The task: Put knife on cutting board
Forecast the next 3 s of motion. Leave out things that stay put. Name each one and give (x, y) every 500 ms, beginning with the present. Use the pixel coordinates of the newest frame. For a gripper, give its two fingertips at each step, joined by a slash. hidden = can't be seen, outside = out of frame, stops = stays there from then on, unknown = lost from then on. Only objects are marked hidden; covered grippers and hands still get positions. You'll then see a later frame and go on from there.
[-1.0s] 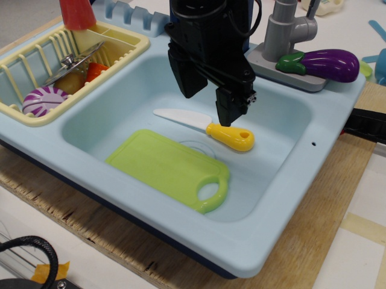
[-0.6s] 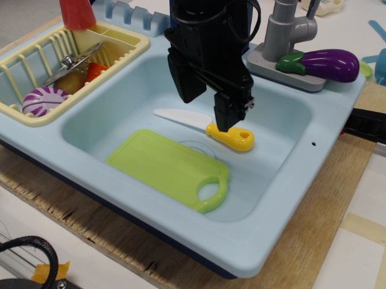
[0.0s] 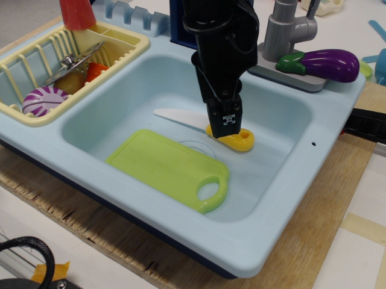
toy knife with yellow handle: (210, 128) (210, 128) (210, 128) (200, 134) (194, 133) (200, 121) (199, 129)
black robot gripper: (221, 101)/(225, 134) (231, 106)/(232, 140) (233, 123)/(236, 156) (237, 136)/(240, 155) (235, 138)/(237, 153) (245, 128)/(248, 144) (247, 135)/(250, 154)

